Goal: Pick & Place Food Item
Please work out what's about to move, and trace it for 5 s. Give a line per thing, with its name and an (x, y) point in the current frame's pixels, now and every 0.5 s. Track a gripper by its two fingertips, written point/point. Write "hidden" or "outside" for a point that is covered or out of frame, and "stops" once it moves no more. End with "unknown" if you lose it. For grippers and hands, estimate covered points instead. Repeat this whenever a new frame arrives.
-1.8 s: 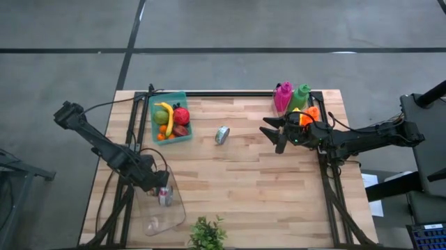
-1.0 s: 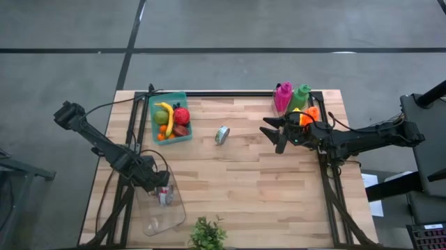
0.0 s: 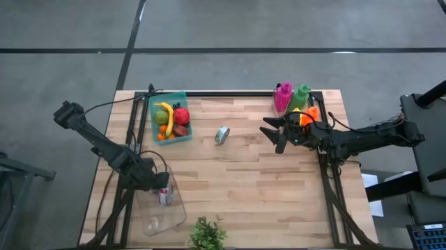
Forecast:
robot's left gripper: (149, 189)/(160, 189) (156, 185)/(165, 184) (182, 159)/(187, 163) (203, 143)/(210, 146) (219, 136)/(227, 141) (220, 129)/(228, 133) (216, 130)/(224, 133) (216, 130)/(224, 133) (216, 131)/(223, 135) (217, 135)/(225, 139) (219, 136)/(224, 139)

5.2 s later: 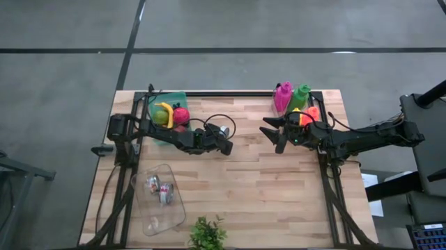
teal-labeled tin can: (222, 135) (223, 135) (224, 134) (221, 135) (202, 141) (184, 147) (163, 172) (154, 198) (155, 210) stops
robot's left gripper: (219, 136)/(224, 138) (219, 136)/(224, 139) (219, 136)/(224, 139) (219, 135)/(224, 138) (205, 136)/(210, 139) (185, 149)/(190, 152) (161, 174)/(168, 174) (150, 198)/(157, 196) (153, 209)/(160, 207) stops

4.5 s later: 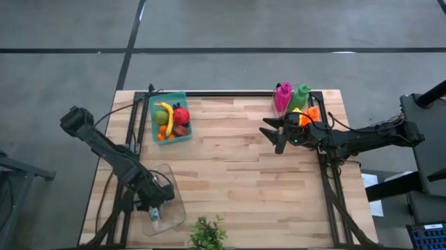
teal-labeled tin can: (155, 211) (155, 210) (157, 209) (158, 209) (160, 208) (162, 208) (164, 207) (164, 210) stops
robot's left gripper: (151, 211)/(158, 209) (152, 210)/(159, 208) (152, 210)/(160, 207) (152, 210)/(160, 207) (154, 210)/(162, 208) (158, 207)/(166, 205) (159, 205)/(170, 202) (160, 206)/(170, 202) (159, 208)/(170, 204) (161, 198)/(171, 194) (182, 144)/(189, 150)

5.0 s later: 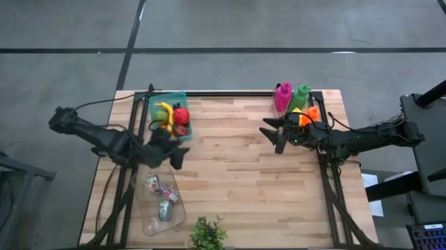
robot's left gripper: (182, 144)/(189, 150) (190, 134)/(194, 145) (179, 132)/(182, 143) (167, 128)/(170, 138) (166, 129)/(170, 139) (167, 131)/(170, 140) (169, 135)/(172, 143) stops
robot's right gripper: (259, 128)/(263, 120) (259, 128)/(263, 120) (259, 128)/(263, 120) (263, 143)/(262, 131) (276, 139)/(276, 127) (282, 144)/(282, 131) (281, 145)/(281, 132) (287, 145)/(286, 133) (282, 148)/(282, 136) stops

